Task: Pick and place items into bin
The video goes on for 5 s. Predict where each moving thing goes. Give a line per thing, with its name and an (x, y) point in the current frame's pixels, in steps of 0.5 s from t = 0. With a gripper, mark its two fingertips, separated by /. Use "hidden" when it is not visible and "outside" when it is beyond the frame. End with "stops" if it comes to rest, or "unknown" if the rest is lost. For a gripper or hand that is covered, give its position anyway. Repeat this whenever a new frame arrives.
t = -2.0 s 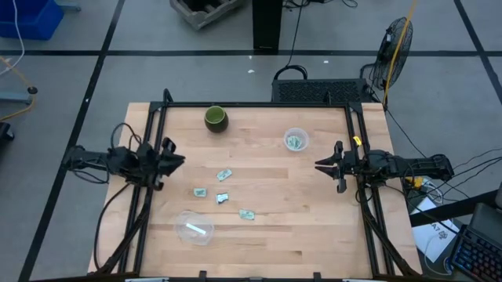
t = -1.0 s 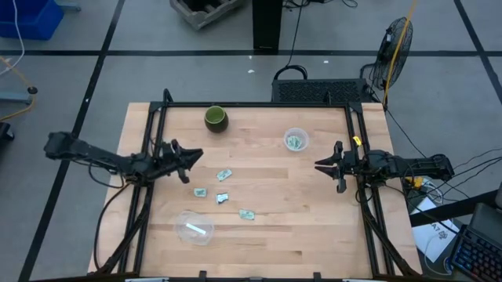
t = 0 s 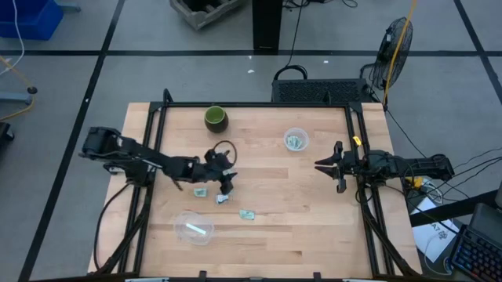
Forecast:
mint green candy packet: (224, 175) hidden hidden hidden hidden hidden hidden hidden (203, 222) (204, 225) (205, 228)
robot's left gripper: (232, 165)/(237, 174) (229, 166)/(234, 175) (225, 166)/(230, 174) (229, 168)/(232, 172) (232, 170)/(232, 171) (232, 171)/(232, 171) (229, 188)/(229, 188) (212, 222)/(212, 222) (203, 224)/(204, 225) (204, 223)/(205, 225) (223, 217)/(223, 220)

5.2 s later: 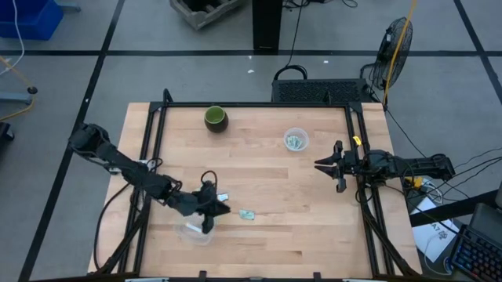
robot's left gripper: (231, 209)/(231, 211) (252, 207)/(252, 216) (256, 213)/(256, 224) (252, 208)/(253, 220) (250, 207)/(252, 218) (251, 207)/(251, 212) (252, 209)/(253, 212) (253, 213)/(253, 213) (232, 220)/(232, 220) (213, 223)/(213, 224) (202, 223)/(203, 224)

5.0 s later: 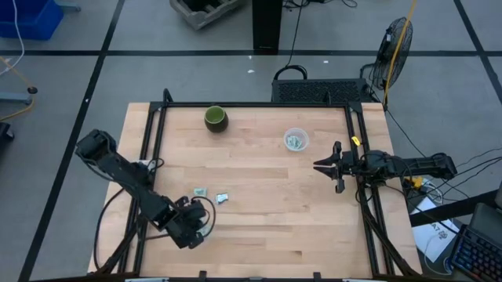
robot's left gripper: (202, 223)/(203, 224) (202, 221)/(204, 225) (205, 218)/(207, 226) (210, 214)/(211, 222) (224, 193)/(226, 201) (227, 197)/(229, 204) (227, 196)/(229, 203) (231, 201)/(231, 201) (235, 204)/(235, 204) (222, 222)/(222, 222) (206, 228)/(206, 228)

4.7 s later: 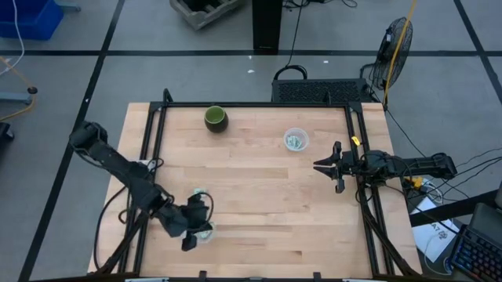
robot's left gripper: (212, 228)/(212, 228) (206, 228)/(206, 229) (206, 229)/(206, 230) (210, 226)/(210, 227) (219, 203)/(221, 207) (200, 178)/(206, 185) (202, 186)/(209, 192) (202, 189)/(208, 195) (204, 190)/(208, 194) (211, 195)/(211, 195) (216, 206)/(216, 206)

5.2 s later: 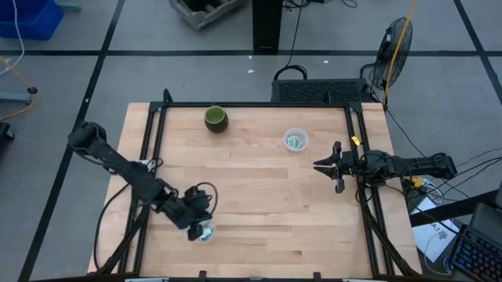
robot's left gripper: (212, 216)/(212, 217) (204, 227)/(204, 228) (205, 225)/(205, 228) (209, 217)/(210, 223) (227, 211)/(226, 214) (207, 187)/(207, 187) (194, 187)/(194, 189) stops

